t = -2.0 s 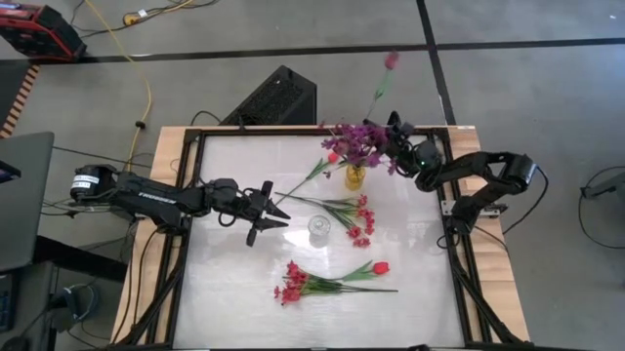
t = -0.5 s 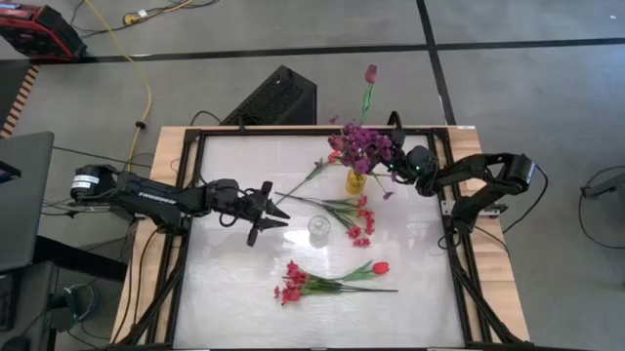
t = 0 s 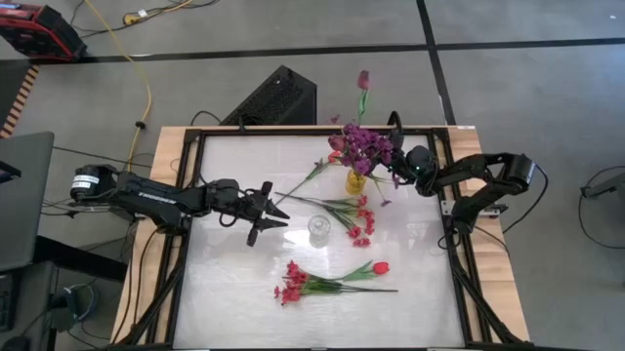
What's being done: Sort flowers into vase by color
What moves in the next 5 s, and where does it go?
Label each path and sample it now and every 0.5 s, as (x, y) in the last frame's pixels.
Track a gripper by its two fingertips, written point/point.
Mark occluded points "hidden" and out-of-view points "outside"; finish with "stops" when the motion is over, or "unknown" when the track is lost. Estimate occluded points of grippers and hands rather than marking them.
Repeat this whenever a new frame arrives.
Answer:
purple tulip with green leaves: (360, 116) (364, 118) (366, 125) (377, 122) (388, 120) (398, 117) (381, 115) (374, 117) (372, 120) (371, 124) (371, 127)
robot's left gripper: (290, 219)/(288, 224) (290, 218)/(288, 224) (290, 217)/(289, 222) (290, 216)/(289, 221) (290, 214)/(289, 220) (292, 204)/(291, 210) (291, 205)/(291, 210) (313, 197)/(313, 203) (338, 181)/(339, 187) (350, 174)/(354, 187) (357, 166)/(362, 181)
robot's right gripper: (357, 135)/(357, 134) (359, 136)/(360, 136) (362, 142)/(362, 142) (380, 129)/(380, 129) (409, 135)/(409, 135) (383, 132)/(383, 132) (372, 133)/(372, 133) (364, 136)/(364, 136) (363, 137)/(364, 137) (364, 142)/(364, 142) (366, 146)/(366, 146)

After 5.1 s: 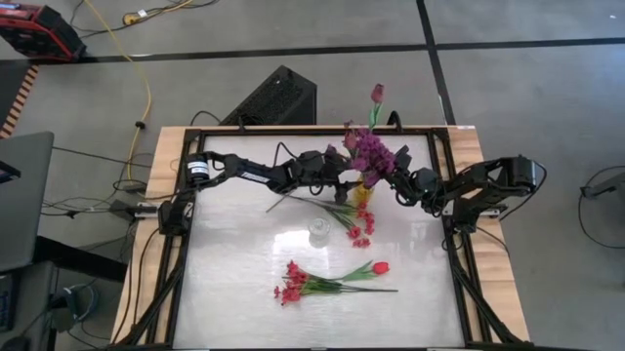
purple tulip with green leaves: (371, 127) (366, 134) (367, 133) (367, 133) (366, 134) (367, 136) (370, 137) (368, 144) (367, 141) (366, 132) (370, 137)
mauve tulip: (356, 162) (356, 166) (356, 167) (356, 168) (356, 170) (357, 167) (358, 162) (357, 156) (354, 145) (349, 130) (350, 132)
purple flower bunch: (371, 162) (369, 166) (370, 167) (370, 167) (370, 169) (369, 168) (369, 165) (364, 161) (361, 150) (359, 134) (361, 135)
yellow glass vase: (363, 190) (362, 194) (363, 195) (363, 196) (363, 197) (362, 198) (360, 199) (360, 188) (358, 176) (353, 162) (355, 164)
robot's left gripper: (358, 166)/(362, 180) (359, 171)/(362, 186) (361, 173)/(362, 188) (364, 170)/(367, 187) (367, 171)/(372, 190) (370, 176)/(373, 193) (369, 178)/(369, 185) (370, 177)/(370, 184) (366, 168)/(367, 175) (362, 157)/(362, 164) (357, 145)/(359, 151)
robot's right gripper: (365, 147)/(365, 147) (363, 151)/(363, 151) (364, 151)/(364, 151) (364, 151)/(364, 151) (364, 151)/(364, 151) (364, 153)/(364, 153) (369, 157)/(369, 157) (366, 164)/(366, 164) (364, 167)/(367, 164) (364, 168)/(374, 157) (373, 167)/(383, 157)

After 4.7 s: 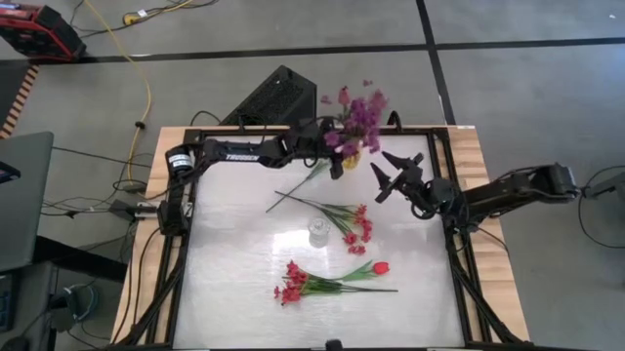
purple tulip with green leaves: (366, 128) (372, 142) (370, 142) stops
mauve tulip: (348, 125) (352, 137) (351, 139) (349, 142) stops
purple flower bunch: (358, 128) (363, 139) stops
yellow glass vase: (352, 156) (357, 169) stops
robot's left gripper: (356, 143)/(358, 150) (362, 152)/(363, 158) (360, 155)/(362, 161) (355, 155)/(360, 172) (335, 153)/(337, 172) (307, 186)/(301, 204) (314, 190)/(310, 208) (307, 197)/(303, 211) (300, 193)/(300, 193) (300, 205)/(299, 206) (313, 206)/(313, 206)
robot's right gripper: (371, 164)/(381, 153) (372, 170)/(382, 159) (372, 171)/(381, 161) (371, 172)/(381, 162) (369, 178)/(378, 167) (365, 205)/(369, 192) (365, 213)/(368, 201) stops

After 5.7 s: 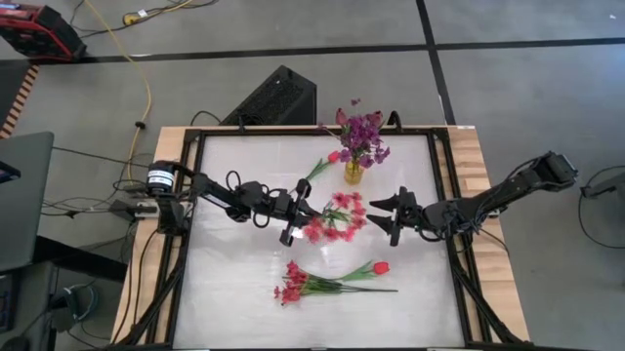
red flower bunch: (331, 217) (338, 222) (342, 216) (349, 202) (350, 196) stops
red flower bunch: (319, 285) (319, 285) (319, 285) (319, 285) (319, 285) (319, 285) (319, 285) (319, 285) (292, 294) (261, 254) (262, 231)
robot's left gripper: (325, 220)/(325, 220) (329, 220)/(329, 220) (330, 219)/(329, 220) (324, 211)/(321, 220) (307, 208)/(304, 221) (296, 210)/(292, 224) (298, 236)/(293, 250) (280, 217)/(278, 232) (271, 217)/(269, 233) stops
robot's right gripper: (366, 215)/(370, 203) (366, 216)/(370, 204) (367, 217)/(370, 205) (367, 217)/(369, 205) (363, 230)/(364, 216) (348, 292)/(346, 275) (345, 307)/(347, 292) (345, 299)/(347, 287) (332, 307)/(332, 307) (281, 270)/(281, 270) (283, 225)/(283, 225)

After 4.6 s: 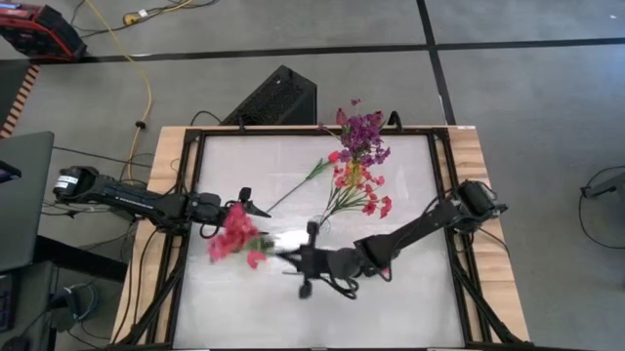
red flower bunch: (255, 244) (264, 227) (274, 211) (284, 196) (296, 188) (297, 182) stops
robot's left gripper: (271, 218)/(269, 233) (270, 219)/(267, 234) (269, 219)/(267, 234) (269, 219)/(267, 234) (269, 219)/(267, 234) (269, 219)/(266, 234) (269, 220)/(266, 234) (273, 220)/(272, 235) (280, 243)/(274, 257) (280, 254)/(272, 268) (281, 257)/(273, 271)
robot's right gripper: (277, 256)/(277, 256) (286, 220)/(286, 220) (292, 215)/(292, 215) (299, 210)/(300, 208) (305, 210)/(307, 208) (310, 210)/(319, 204) (310, 249)/(322, 231) (328, 293)/(334, 277) (329, 296)/(335, 279) (339, 292)/(341, 280) (345, 279)/(345, 279)

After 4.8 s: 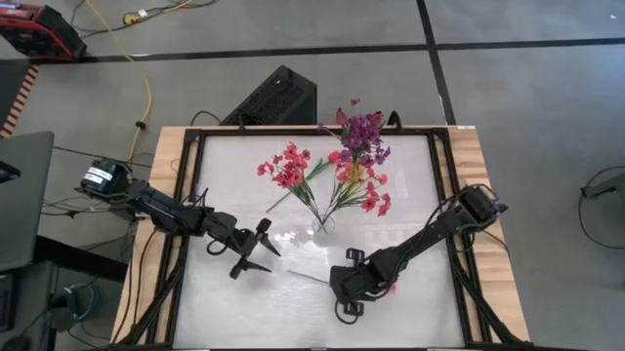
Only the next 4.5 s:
red tulip: (352, 286) (345, 262) (329, 258) (319, 264) (316, 265) (315, 267) (312, 265) (311, 260) (303, 276) (267, 260)
robot's left gripper: (280, 257)/(272, 271) (281, 254)/(274, 268) (278, 257)/(274, 268) (289, 263)/(289, 273) (300, 276)/(299, 287) (297, 284)/(297, 285) (297, 280)/(297, 280) (303, 263)/(303, 263) (299, 279)/(299, 279) (279, 264)/(279, 264)
robot's right gripper: (342, 287)/(342, 287) (342, 246)/(342, 246) (324, 268)/(324, 268) (312, 267)/(312, 267) (309, 268)/(309, 268) (307, 270)/(306, 269) (311, 280)/(306, 273) (322, 302)/(324, 284) (301, 294)/(306, 277) (300, 282)/(301, 263)

